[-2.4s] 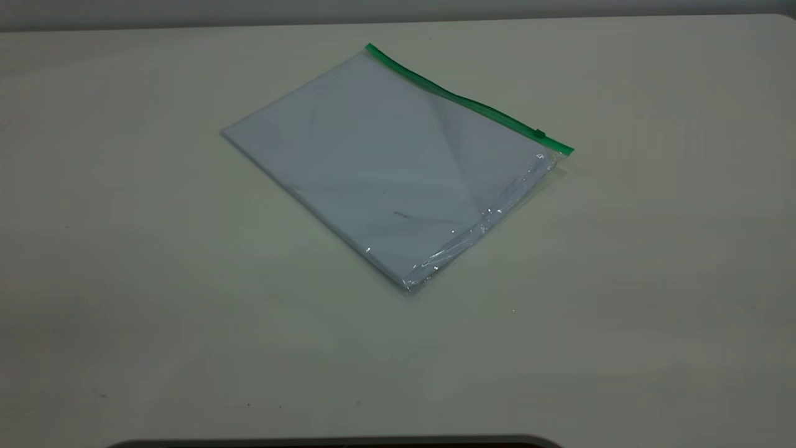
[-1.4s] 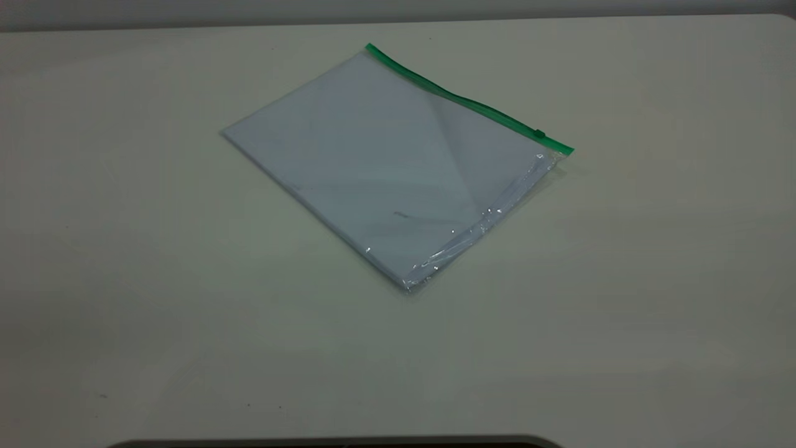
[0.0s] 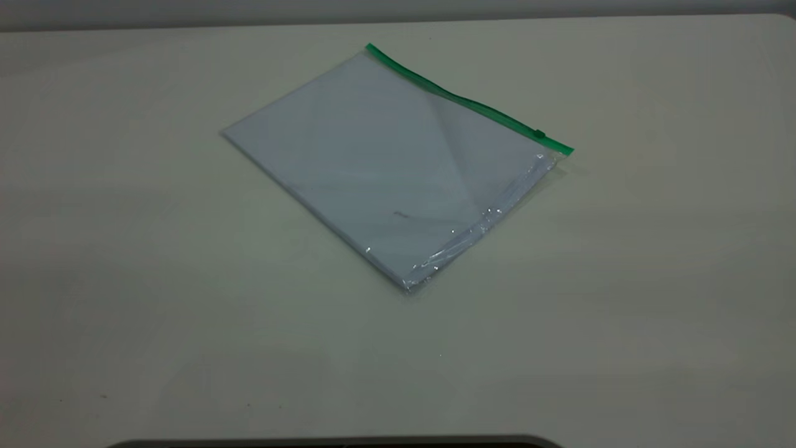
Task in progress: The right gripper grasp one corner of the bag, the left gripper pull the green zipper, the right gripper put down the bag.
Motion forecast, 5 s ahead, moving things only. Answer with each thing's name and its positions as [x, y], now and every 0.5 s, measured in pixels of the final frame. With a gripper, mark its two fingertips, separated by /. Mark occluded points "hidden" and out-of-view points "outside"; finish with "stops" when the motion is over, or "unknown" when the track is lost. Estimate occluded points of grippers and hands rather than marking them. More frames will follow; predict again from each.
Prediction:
green zipper slider: [539, 134] [539, 134] [539, 134] [539, 134] [539, 134] [539, 134] [538, 134] [532, 131] [532, 128] [528, 115] [516, 105]
robot's left gripper: outside outside outside outside outside outside outside outside outside outside outside/[218, 5]
robot's right gripper: outside outside outside [658, 40]/[711, 54] [556, 97]/[593, 109] [553, 128]/[582, 145] [548, 144]/[575, 159] [538, 153]/[564, 168] [519, 141]/[545, 156] [507, 149]/[520, 156] [508, 147]/[510, 148]

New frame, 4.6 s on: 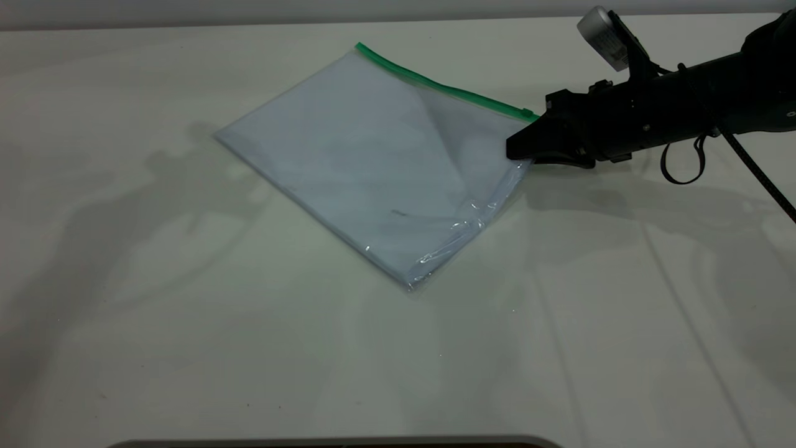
clear plastic bag with green zipper: [387, 158] [388, 169] [322, 255] [272, 271] [267, 251] [272, 228] [276, 205] [273, 209] [271, 213] [270, 212] [293, 202]
green zipper slider: [527, 113] [515, 104] [447, 159] [385, 136] [372, 107] [370, 84] [368, 61] [363, 66] stops
robot's left gripper: outside outside/[222, 14] outside/[260, 16] [248, 1]/[260, 34] [285, 31]/[289, 66] [313, 55]/[314, 91] [343, 31]/[351, 67] [353, 53]/[361, 86] [362, 69]/[365, 85] [365, 77]/[365, 79] [362, 73]/[363, 76]
robot's right gripper: [509, 149]/[517, 154] [508, 147]/[509, 147] [451, 206]/[452, 206] [390, 182]/[391, 182] [387, 145]/[388, 145] [380, 133]/[381, 132] [376, 109]/[377, 108] [366, 119]/[367, 118] [366, 119]/[367, 118] [368, 118]/[369, 117] [401, 95]/[402, 95]

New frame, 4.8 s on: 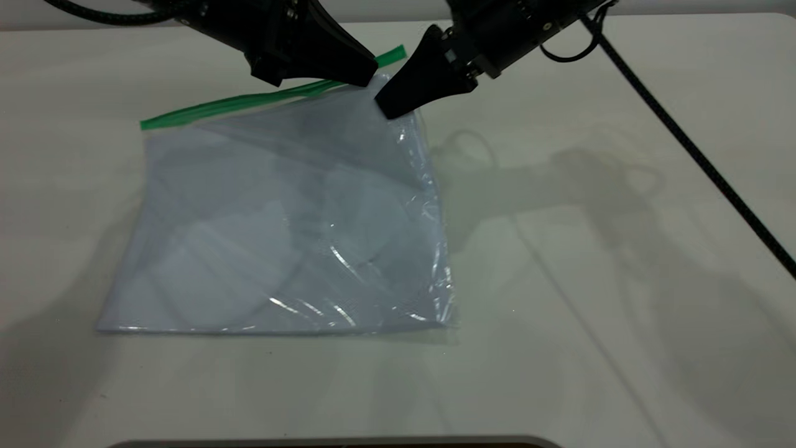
clear plastic bag with green zipper: [285, 205] [310, 195] [324, 192] [336, 191] [343, 196] [347, 200] [349, 210] [346, 233] [346, 250] stops
green zipper slider: [366, 67] [352, 71] [312, 81] [270, 95] [222, 120] [179, 142] [157, 163] [162, 186] [175, 200] stops
robot's left gripper: [365, 73]/[366, 75] [352, 72]/[353, 75] [298, 72]/[299, 74] [271, 101]/[272, 103] [216, 129]/[216, 131] [174, 155]/[174, 157] [154, 168]/[154, 170] [154, 145]/[158, 164] outside outside outside
robot's right gripper: [387, 103]/[388, 103] [415, 88]/[415, 87] [438, 69]/[439, 69] [457, 71]/[458, 71] [464, 74]/[465, 74] [464, 74]/[465, 74] [466, 74]/[467, 74] [475, 68]/[492, 67] outside outside outside

